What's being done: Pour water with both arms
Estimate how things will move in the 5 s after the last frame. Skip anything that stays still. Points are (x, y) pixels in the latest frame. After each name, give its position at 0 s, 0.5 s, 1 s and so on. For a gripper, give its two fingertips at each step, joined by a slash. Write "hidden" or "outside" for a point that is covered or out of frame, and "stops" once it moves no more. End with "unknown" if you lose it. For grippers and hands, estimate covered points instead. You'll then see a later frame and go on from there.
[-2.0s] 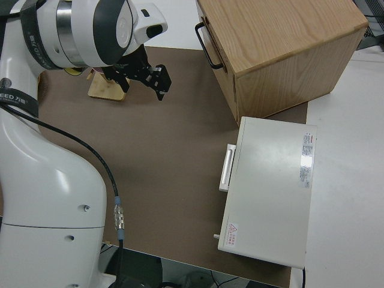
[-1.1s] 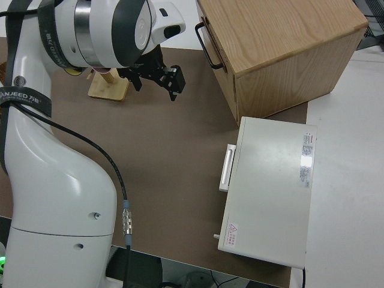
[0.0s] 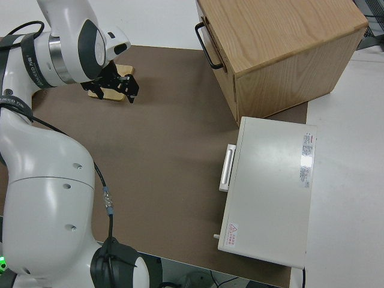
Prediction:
robot's right gripper: (133, 101)/(105, 98) (128, 92)/(102, 90) (130, 73)/(106, 76) (126, 62)/(102, 67) (122, 59)/(104, 65) (116, 59)/(112, 61) (116, 58)/(115, 58) (121, 54)/(119, 55) (134, 50)/(133, 51) (155, 80)/(154, 80) (131, 110)/(130, 110)

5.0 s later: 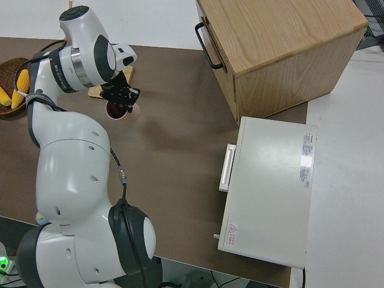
pink mug: (123, 110) (81, 123) (59, 129) (43, 132) stops
robot's left gripper: outside outside outside outside outside outside outside (8, 139)/outside (14, 149)/(1, 147) (22, 153)/(9, 151) (23, 155)/(11, 152)
robot's right gripper: (131, 110)/(130, 110) (86, 129)/(85, 128) (55, 137)/(54, 136) (43, 140)/(42, 139) (46, 142)/(40, 137) (47, 128)/(28, 115) (63, 104)/(40, 89) (134, 89)/(106, 81) (168, 90)/(137, 85) stops

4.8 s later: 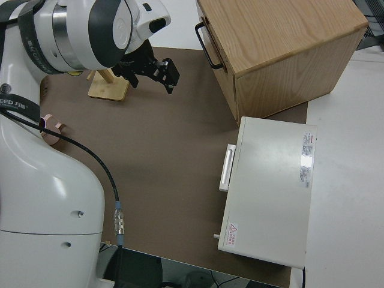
robot's left gripper: (23, 154)/(11, 151) (22, 152)/(10, 150) (21, 150)/(8, 148) (19, 149)/(6, 147) (17, 148)/(4, 146) (17, 148)/(3, 146) (19, 151)/(5, 149) (18, 150)/(4, 149) (18, 146)/(4, 145) (21, 150)/(8, 149) (8, 143)/outside

